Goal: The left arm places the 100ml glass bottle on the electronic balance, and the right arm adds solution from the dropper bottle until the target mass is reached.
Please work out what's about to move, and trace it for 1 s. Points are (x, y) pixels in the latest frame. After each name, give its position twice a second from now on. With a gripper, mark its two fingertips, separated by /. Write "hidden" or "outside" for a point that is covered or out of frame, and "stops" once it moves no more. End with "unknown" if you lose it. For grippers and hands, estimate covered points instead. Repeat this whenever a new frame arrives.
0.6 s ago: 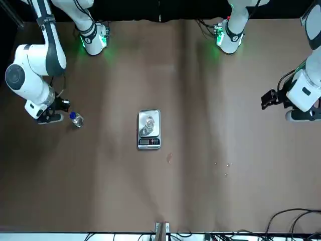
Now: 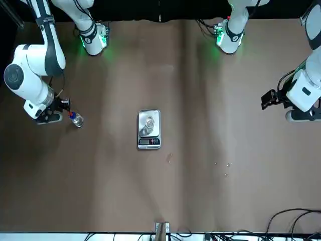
left gripper: (69, 111)/(70, 105) (68, 109)/(69, 103) (66, 97)/(66, 91)

